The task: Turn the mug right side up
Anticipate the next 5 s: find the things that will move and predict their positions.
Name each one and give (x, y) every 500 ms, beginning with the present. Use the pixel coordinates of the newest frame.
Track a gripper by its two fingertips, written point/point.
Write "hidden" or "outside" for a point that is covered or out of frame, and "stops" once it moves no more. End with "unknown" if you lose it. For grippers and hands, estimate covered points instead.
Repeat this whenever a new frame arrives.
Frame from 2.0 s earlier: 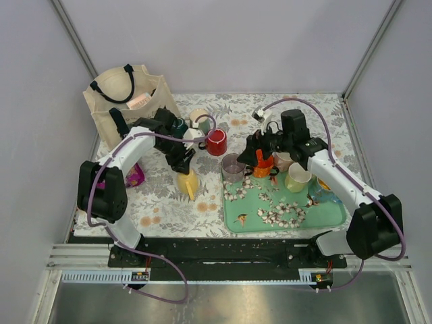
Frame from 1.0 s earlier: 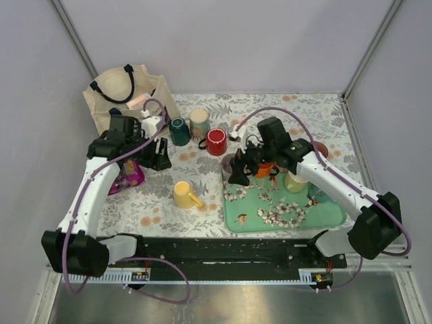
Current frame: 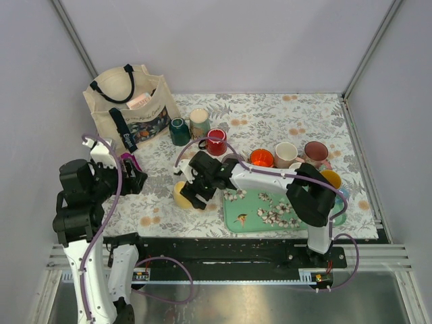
yellow mug: (186, 194) (185, 194) (202, 157) (202, 148) (202, 143) (199, 158) (193, 179) (195, 181) (196, 180) (212, 182) (249, 187)
robot's left gripper: (127, 173)/(146, 174) (128, 174)/(146, 175) (131, 142)/(149, 156) (162, 135)/(172, 158) (194, 129)/(198, 140) (193, 146)/(194, 149) (185, 176)/(186, 177) (190, 174)/(191, 175) (190, 172)/(192, 173) (187, 164)/(195, 172) (165, 150)/(181, 160)
robot's right gripper: (195, 207)/(203, 191) (195, 203)/(196, 201) (212, 172)/(213, 171) (210, 163)/(210, 164) (211, 156)/(211, 157) (221, 142)/(224, 144) (238, 150)/(246, 130) (235, 183)/(235, 160) (214, 188)/(214, 169) (215, 183)/(216, 180) (263, 190)/(263, 188)

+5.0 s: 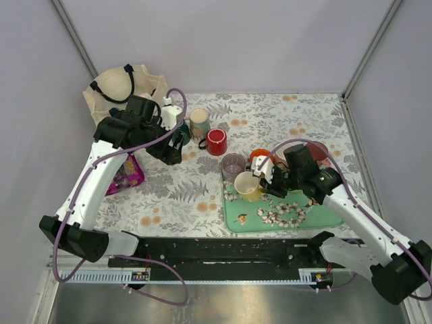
yellow mug: (248, 186) (260, 191) (263, 190) (266, 189) (265, 189) (263, 188) (269, 192) (269, 190) stops
robot's left gripper: (166, 150)/(181, 160) (159, 150)/(175, 159) (159, 156)/(174, 164) (153, 159)/(168, 164) (149, 164)/(164, 167) (145, 167)/(160, 170) (147, 168)/(162, 170) (147, 169)/(162, 171) (148, 170)/(162, 171) (168, 144)/(181, 153) (192, 135)/(200, 144)
robot's right gripper: (262, 190)/(262, 187) (272, 192)/(273, 190) (277, 201)/(279, 186) (261, 200)/(263, 185) (253, 190)/(258, 184) (257, 189)/(258, 189) (267, 196)/(267, 196) (269, 192)/(269, 192) (271, 196)/(269, 182) (267, 186)/(275, 162) (273, 187)/(285, 164)

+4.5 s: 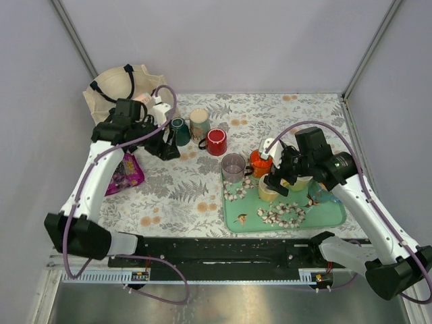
red mug: (215, 142) (216, 142) (216, 142) (217, 142) (217, 143) (218, 143) (218, 143) (211, 153) (199, 171) (201, 169) (203, 164)
robot's left gripper: (167, 146)/(180, 155) (191, 135)/(199, 145) (203, 131)/(210, 140) (209, 142)/(211, 146) (207, 147)/(209, 150) (209, 124)/(220, 131) (212, 129)/(224, 134) (194, 147)/(205, 150) (188, 158)/(199, 167) (186, 161)/(190, 170) (192, 164)/(193, 166)
robot's right gripper: (267, 187)/(274, 163) (273, 187)/(284, 164) (276, 186)/(288, 164) (277, 188)/(290, 166) (279, 187)/(292, 166) (276, 187)/(290, 167) (273, 185)/(287, 166) (271, 187)/(284, 168) (270, 188)/(283, 170) (268, 190)/(281, 172) (269, 194)/(281, 176)

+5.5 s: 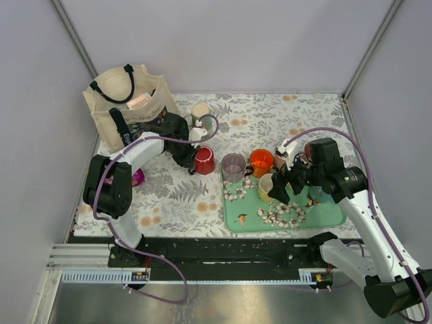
red mug: (204, 161) (193, 171) (183, 182) (182, 182) (183, 182) (187, 182) (190, 181) (189, 183) (181, 188) stops
robot's left gripper: (191, 165)/(193, 167) (188, 173)/(189, 173) (185, 168)/(186, 167) (143, 177)/(163, 171) (110, 167)/(131, 154) (112, 162)/(130, 148) (115, 160)/(132, 147) (121, 153)/(135, 142) (121, 150)/(135, 140) (120, 162)/(137, 153) (128, 180)/(145, 167)
robot's right gripper: (268, 194)/(281, 176) (257, 194)/(263, 172) (221, 200)/(218, 176) (197, 200)/(189, 177) (189, 211)/(175, 197) (181, 204)/(166, 192) (182, 202)/(176, 198) (193, 203)/(191, 202) (192, 195)/(192, 195) (197, 159)/(184, 146) (173, 166)/(181, 149)

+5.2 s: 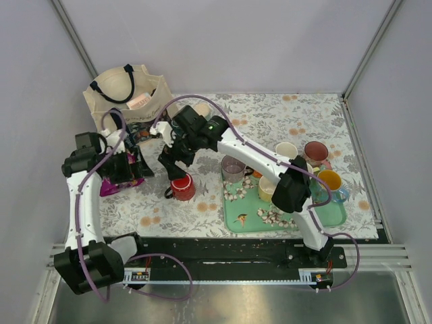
red mug: (182, 187) (182, 187) (182, 183) (185, 174) (190, 168) (192, 169) (195, 176) (197, 183) (199, 188) (200, 194) (200, 194)
robot's left gripper: (134, 178)/(153, 174) (160, 185)/(171, 197) (169, 190)/(172, 193) (174, 184)/(176, 185) (184, 183)/(185, 182) (187, 181)/(187, 179) (188, 185)/(190, 173) (156, 173)/(169, 170) (144, 176)/(160, 174) (144, 175)/(160, 173) (170, 183)/(184, 182)
robot's right gripper: (171, 178)/(177, 160) (219, 152)/(230, 126) (236, 166)/(248, 140) (235, 176)/(240, 150) (215, 184)/(213, 159) (199, 182)/(197, 161) (196, 168)/(196, 168) (201, 170)/(201, 170) (211, 187)/(211, 187) (201, 187)/(209, 179) (223, 159)/(238, 143)

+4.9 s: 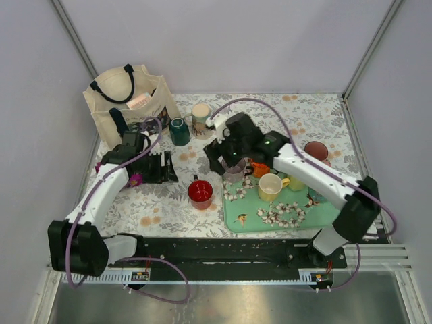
red mug: (200, 194) (200, 194) (206, 186) (225, 189) (234, 201) (239, 195) (244, 192) stops
robot's left gripper: (163, 181)/(177, 180) (184, 190)/(192, 191) (193, 182)/(194, 182) (223, 181)/(223, 182) (234, 188)/(234, 189) (241, 182)/(241, 182) (241, 173)/(242, 181) (203, 119)/(216, 138) (178, 114)/(195, 123) (172, 121)/(188, 127) (170, 135)/(184, 141)
robot's right gripper: (211, 169)/(225, 154) (257, 154)/(276, 131) (271, 145)/(293, 126) (292, 114)/(322, 102) (304, 107)/(334, 101) (304, 111)/(333, 106) (301, 112)/(330, 107) (300, 112)/(328, 107) (295, 116)/(322, 110) (293, 120)/(319, 113) (290, 126)/(315, 119)

